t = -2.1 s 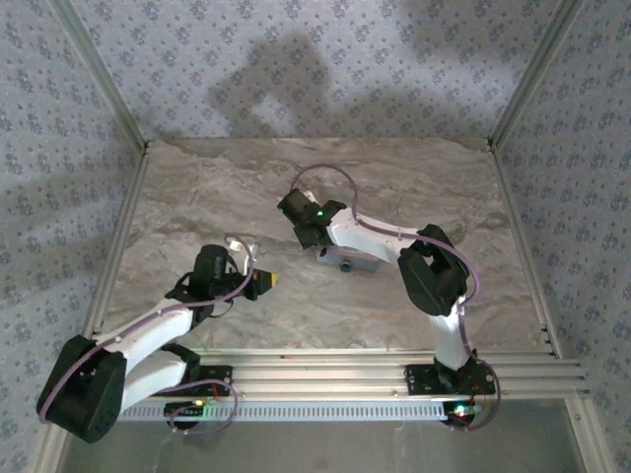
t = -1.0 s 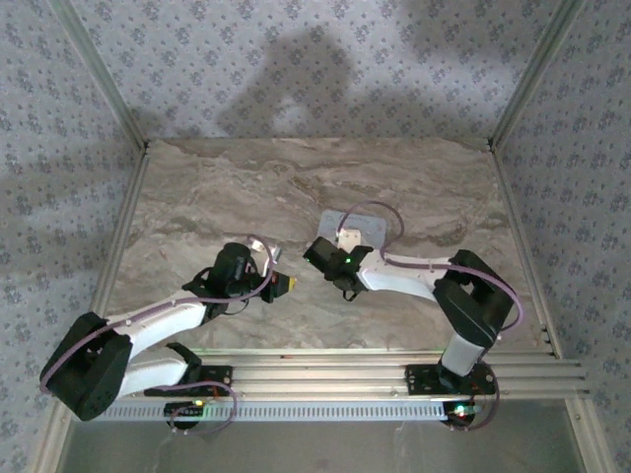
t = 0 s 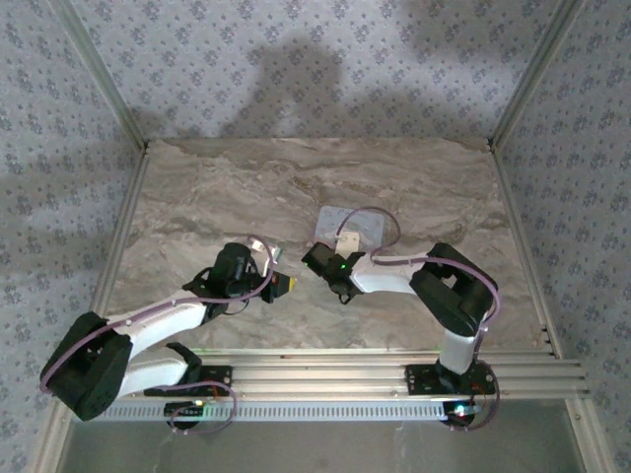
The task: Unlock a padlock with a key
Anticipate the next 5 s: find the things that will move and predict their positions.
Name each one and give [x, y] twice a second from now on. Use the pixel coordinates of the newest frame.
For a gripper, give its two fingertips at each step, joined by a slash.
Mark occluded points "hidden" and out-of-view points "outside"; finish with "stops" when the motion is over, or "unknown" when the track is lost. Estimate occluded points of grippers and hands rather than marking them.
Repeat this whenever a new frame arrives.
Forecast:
light blue tin box: [348, 236] [345, 239] [340, 243] [339, 246] [338, 249] stops
small metal key: [298, 279] [299, 279] [301, 282] [307, 283] [316, 277] [322, 278] [325, 275] [326, 272] [328, 271] [329, 271] [330, 280]
robot's left gripper: [293, 280]/[293, 280] [293, 280]/[293, 280] [296, 285]/[296, 285] [305, 283]/[305, 283] [313, 278]/[313, 278] [319, 280]/[319, 280] [321, 278]/[321, 278] [323, 274]/[323, 274] [324, 273]/[325, 273] [328, 271]/[328, 271] [327, 290]/[327, 290]
robot's right gripper: [341, 262]/[350, 263] [337, 264]/[343, 264] [330, 269]/[335, 270] [331, 267]/[335, 268] [329, 268]/[333, 269] [329, 265]/[332, 266] [330, 263]/[333, 265] [330, 263]/[333, 264] [330, 263]/[333, 265] [330, 264]/[333, 265] [319, 267]/[336, 274]

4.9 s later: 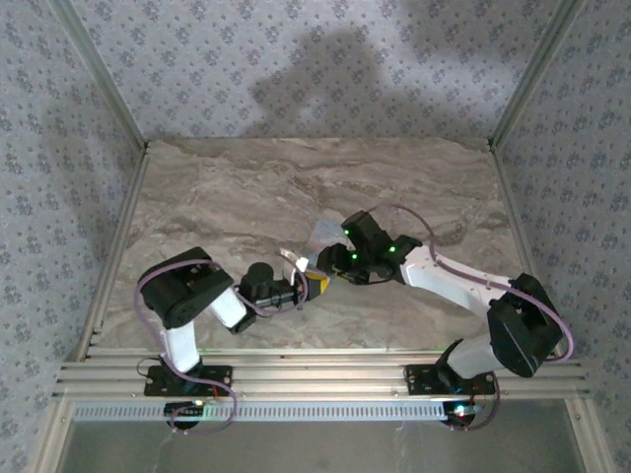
small blue padlock: [332, 276] [335, 290] [335, 295] [334, 296] [336, 297] [335, 296] [333, 294] [331, 294] stops
small metal key: [330, 277] [331, 292] [331, 296] [332, 297] [334, 298] [333, 297] [332, 297] [330, 296] [329, 296] [327, 296] [323, 297]
robot's left gripper: [328, 280]/[328, 280] [330, 294]/[330, 294] [332, 299]/[332, 299] [333, 300]/[333, 300] [335, 300]/[335, 300] [330, 297]/[334, 301] [329, 296]/[333, 299] [328, 293]/[332, 296] [332, 293]/[332, 294] [328, 299]/[328, 300] [322, 296]/[323, 296]
robot's right gripper: [320, 266]/[336, 273] [338, 276]/[356, 286] [339, 288]/[357, 299] [333, 287]/[350, 298] [336, 286]/[344, 292] [335, 286]/[340, 289] [333, 285]/[338, 288] [333, 285]/[337, 289] [330, 283]/[335, 286] [329, 289]/[333, 292] [321, 286]/[339, 297]

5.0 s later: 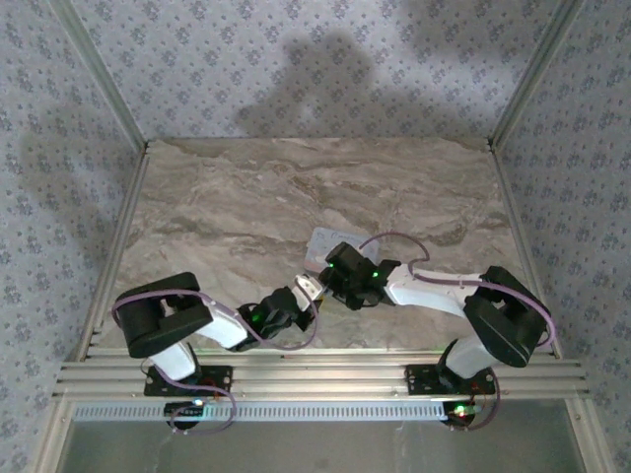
robot's right gripper: [321, 286]/[339, 297] [329, 282]/[346, 295] [325, 280]/[341, 291] [328, 283]/[331, 285] [329, 286]/[333, 288] [324, 282]/[337, 292] [325, 278]/[342, 292] [334, 286]/[349, 298] [330, 294]/[340, 301] [325, 291]/[339, 304] [324, 292]/[333, 300]

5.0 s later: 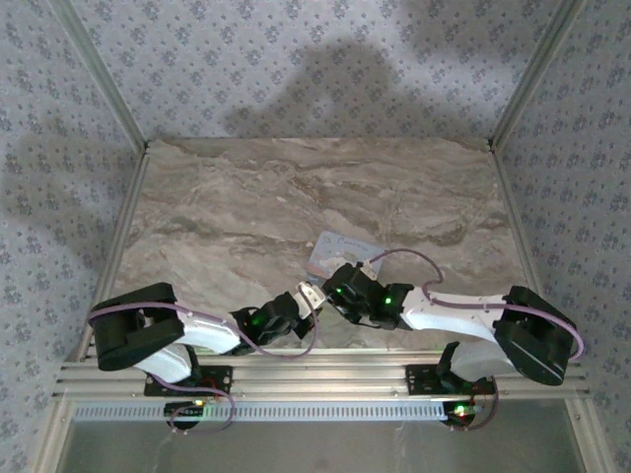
light blue tin box: [345, 264] [346, 264] [349, 264] [353, 260] [358, 257] stops
small blue padlock: [328, 298] [329, 298] [329, 300] [330, 304] [330, 307] [330, 309] [327, 307] hidden hidden [271, 278] [270, 278]
robot's left gripper: [322, 302]/[322, 303] [320, 303]/[321, 303] [326, 301]/[326, 302] [326, 301]/[332, 309] [323, 301]/[330, 309] [321, 301]/[328, 309] [318, 299]/[325, 307] [238, 257]/[272, 264] [206, 283]/[240, 281] [205, 283]/[240, 283] [201, 255]/[236, 252]
robot's right gripper: [324, 292]/[333, 300] [320, 291]/[332, 303] [326, 292]/[330, 296] [332, 295]/[335, 297] [362, 283]/[364, 285] [370, 285]/[372, 287] [378, 278]/[380, 280] [350, 253]/[353, 254] [276, 256]/[279, 256] [269, 248]/[294, 246] [356, 185]/[395, 188]

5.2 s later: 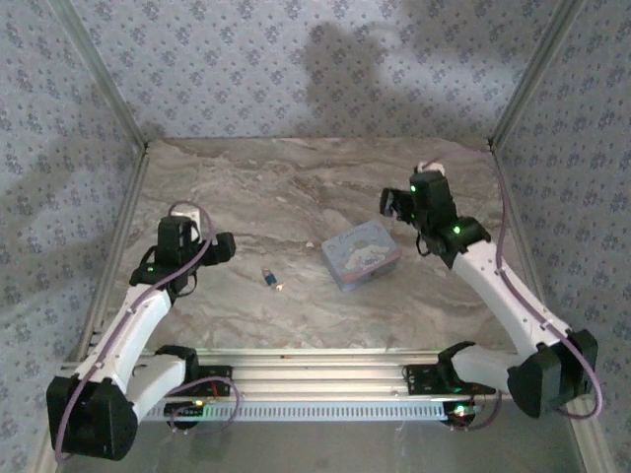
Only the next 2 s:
robot's left gripper: [193, 246]/[227, 240] [176, 245]/[211, 242] [182, 238]/[216, 236] [180, 225]/[213, 222] [180, 226]/[213, 223]
robot's right gripper: [390, 195]/[428, 199] [429, 238]/[466, 241] [418, 238]/[453, 237] [426, 220]/[461, 222] [425, 223]/[460, 225]

